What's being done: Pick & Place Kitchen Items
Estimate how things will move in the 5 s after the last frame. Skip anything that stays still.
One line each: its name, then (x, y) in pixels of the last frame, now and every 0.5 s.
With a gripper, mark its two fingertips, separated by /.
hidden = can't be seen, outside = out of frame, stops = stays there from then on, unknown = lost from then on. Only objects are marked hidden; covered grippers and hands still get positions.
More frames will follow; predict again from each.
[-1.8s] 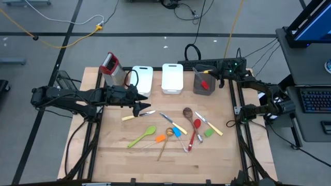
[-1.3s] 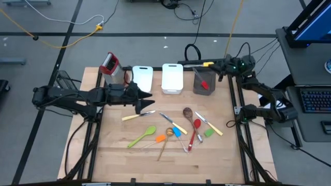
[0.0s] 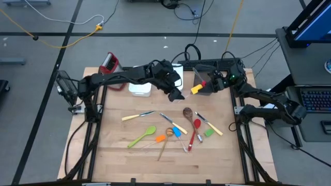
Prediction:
yellow spatula with clear handle: (190, 93) (189, 93) (188, 92) (188, 89) (191, 75) (192, 76) (191, 77) (188, 71) (191, 76) (194, 79) (193, 78)
robot's left gripper: (181, 94)/(184, 99) (183, 98)/(184, 101) (183, 102)/(183, 102) (182, 96)/(182, 96) (189, 81)/(189, 81) (192, 83)/(192, 83) (192, 84)/(192, 84) (189, 76)/(189, 76) (191, 83)/(191, 83) (194, 85)/(194, 85) (194, 85)/(194, 85)
robot's right gripper: (198, 91)/(198, 91) (197, 92)/(197, 92) (196, 91)/(196, 92) (196, 90)/(195, 91) (193, 80)/(192, 79) (193, 76)/(192, 75) stops

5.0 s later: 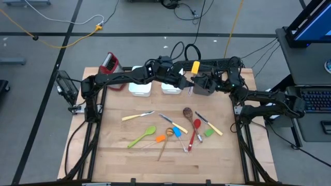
yellow spatula with clear handle: (193, 78) (193, 78) (199, 77) (206, 78) (204, 80) (203, 81) (202, 82) (200, 83) (199, 84) (200, 83) (201, 81)
robot's left gripper: (194, 85)/(194, 85) (192, 84)/(192, 85) (181, 78)/(182, 81) (175, 72)/(176, 76) (174, 71)/(175, 74) (173, 72)/(175, 75) (171, 74)/(173, 77) (170, 75)/(172, 78) stops
robot's right gripper: (191, 77)/(191, 77) (192, 76)/(192, 76) (199, 75)/(199, 75) (205, 76)/(205, 76) (203, 77)/(203, 78) (203, 76)/(203, 78) (203, 76)/(203, 79) (201, 81)/(201, 82) (202, 83)/(202, 83) (203, 81)/(203, 81) (205, 77)/(205, 78)

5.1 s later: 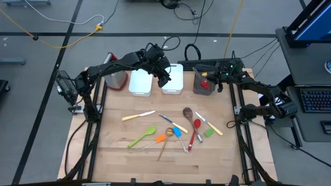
robot's left gripper: (169, 76)/(170, 79) (168, 77)/(169, 81) (168, 84)/(169, 88) (176, 94)/(177, 97) (178, 105)/(179, 110) (174, 105)/(176, 110) (166, 110)/(168, 114) (154, 108)/(156, 111) (154, 111)/(154, 115) (153, 102)/(154, 105) (151, 100)/(152, 103)
robot's right gripper: (205, 77)/(205, 78) (205, 76)/(205, 79) (201, 83)/(201, 86) (205, 103)/(205, 103) (208, 117)/(208, 117) (207, 120)/(207, 120) (210, 135)/(210, 135) (208, 136)/(208, 136) (208, 138)/(211, 139) (203, 131)/(208, 134) (201, 122)/(205, 127)

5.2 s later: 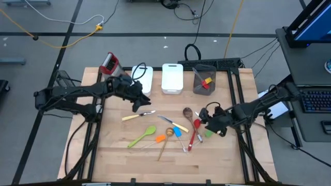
robot's right gripper: (201, 122)/(205, 127) (206, 135)/(212, 139) (204, 135)/(209, 139) (203, 135)/(209, 140) (203, 135)/(209, 139) (204, 134)/(210, 138) (204, 133)/(210, 137) (203, 134)/(209, 137) (205, 134)/(211, 137) (212, 134)/(212, 135) (212, 134)/(213, 135)

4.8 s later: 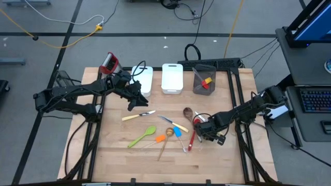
green spatula with clear handle: hidden hidden hidden (192, 110) (198, 87) (201, 83) (201, 82) (200, 82) (198, 82) stops
knife with cream handle: (209, 124) (209, 124) (210, 119) (210, 115) stops
robot's right gripper: (212, 134)/(213, 134) (209, 135)/(210, 135) (196, 135)/(197, 136) (186, 108)/(186, 109) (194, 84)/(194, 84) (202, 80)/(202, 81) (200, 82)/(200, 83) (201, 80)/(201, 82) (201, 80)/(202, 82) (197, 88)/(197, 89) (192, 98)/(193, 98)

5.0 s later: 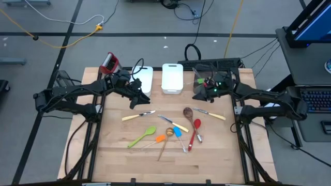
robot's left gripper: (150, 100)/(150, 103) (150, 98)/(151, 101) (150, 97)/(151, 100) (150, 98)/(150, 101) (146, 103)/(145, 107) (146, 121)/(145, 125) (157, 130)/(158, 134) (156, 139)/(158, 143) (160, 141)/(162, 144) (160, 137)/(164, 144) (159, 137)/(164, 148)
robot's right gripper: (192, 98)/(193, 98) (199, 116)/(199, 116) (199, 122)/(199, 122) (190, 131)/(190, 131) (182, 132)/(182, 132) (187, 121)/(187, 121) (195, 123)/(195, 123) (200, 127)/(200, 127) (201, 127)/(201, 127) (201, 127)/(201, 127) (203, 127)/(203, 127)

